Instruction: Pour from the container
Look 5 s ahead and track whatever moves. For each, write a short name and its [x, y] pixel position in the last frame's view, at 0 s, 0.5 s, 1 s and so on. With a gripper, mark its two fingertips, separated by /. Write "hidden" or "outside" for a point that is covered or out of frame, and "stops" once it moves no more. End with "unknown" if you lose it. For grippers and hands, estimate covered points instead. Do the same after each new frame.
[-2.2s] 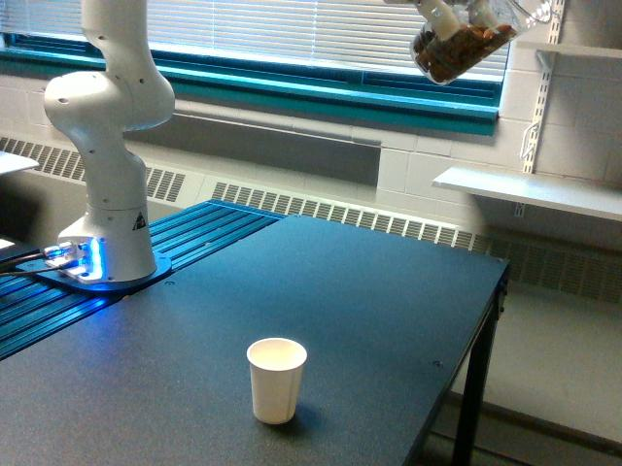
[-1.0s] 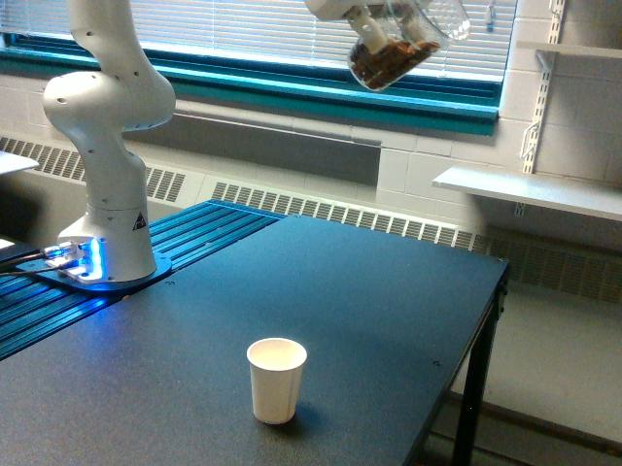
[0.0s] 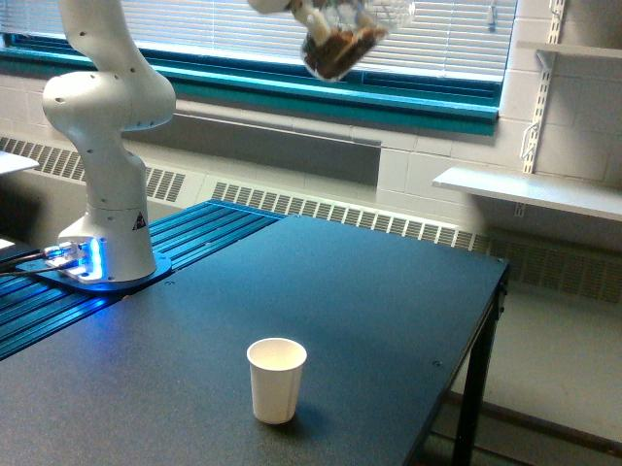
clear plastic cup: [357, 26] [343, 65] [329, 103] [315, 142] [301, 174] [287, 206] [277, 233] [274, 251] [270, 270] [267, 284] [264, 293]
brown almonds: [339, 51] [328, 88] [317, 125] [306, 162] [298, 185] [283, 215] [273, 240] [270, 257] [267, 274] [264, 286] [259, 294]
gripper: [346, 37]/[351, 36] [341, 88]/[345, 86] [327, 119]/[331, 118] [306, 154]/[311, 153] [292, 183]/[297, 181] [277, 215]/[282, 213] [262, 238]/[267, 237] [257, 257]/[262, 255] [259, 269]/[264, 267] [257, 278]/[262, 276] [254, 285]/[259, 283]

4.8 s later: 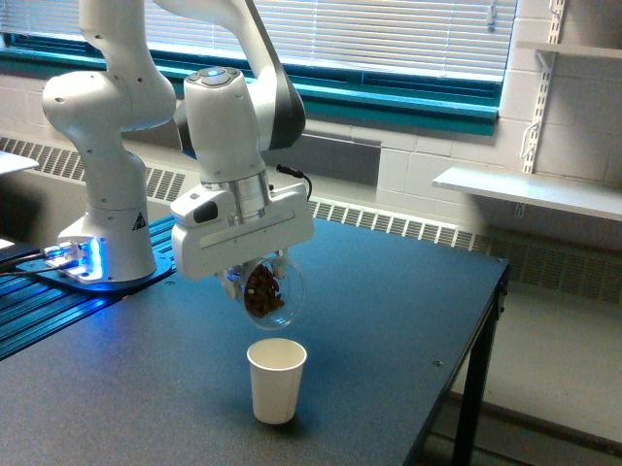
clear plastic cup: [265, 290] [261, 298] [260, 301] [264, 303] [266, 305] [269, 307] [272, 307] [270, 307] [266, 307] stops
brown almonds: [261, 291] [257, 299] [256, 304] [260, 312] [262, 319] [265, 321] [269, 321] [266, 320] [263, 323] stops
gripper: [255, 283]/[260, 281] [251, 288]/[256, 286] [248, 293]/[253, 291] [251, 295]/[256, 293] [253, 299]/[258, 297] [256, 300]/[261, 298] [259, 299]/[263, 297] [257, 299]/[262, 297] [254, 300]/[259, 298] stops

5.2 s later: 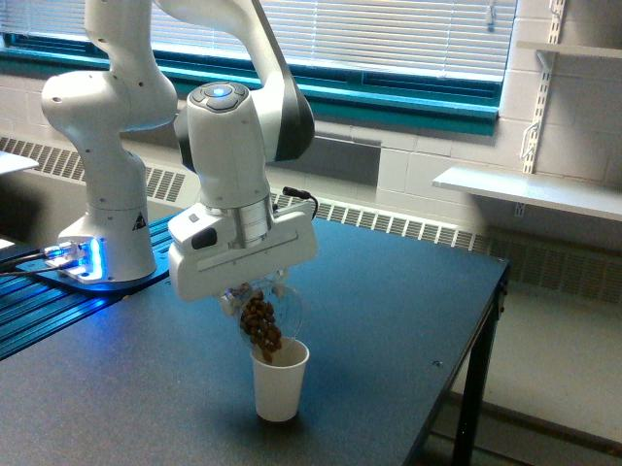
clear plastic cup: [263, 309] [267, 309] [271, 310] [274, 310] [276, 310] stops
brown almonds: [260, 325] [263, 326] [265, 326] [268, 327] [270, 332] [273, 339] [275, 345] [276, 352] [277, 364] [278, 372] [279, 375]
gripper: [252, 300]/[257, 298] [256, 299]/[261, 297] [258, 300]/[263, 298] [261, 299]/[266, 297] stops

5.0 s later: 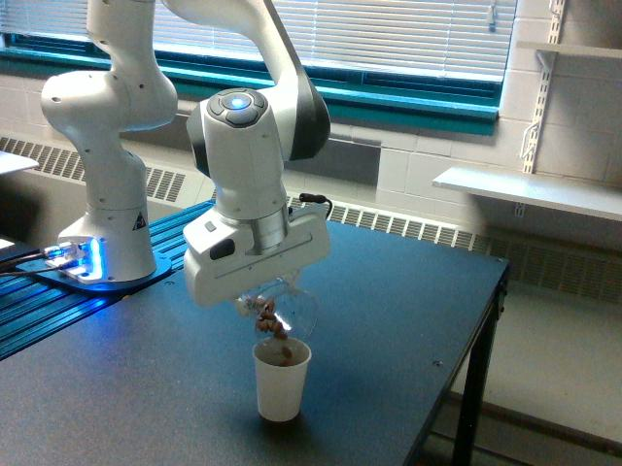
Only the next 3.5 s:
brown almonds: [279, 375] [279, 379] [280, 380] [282, 381] [283, 382] [287, 382] stops

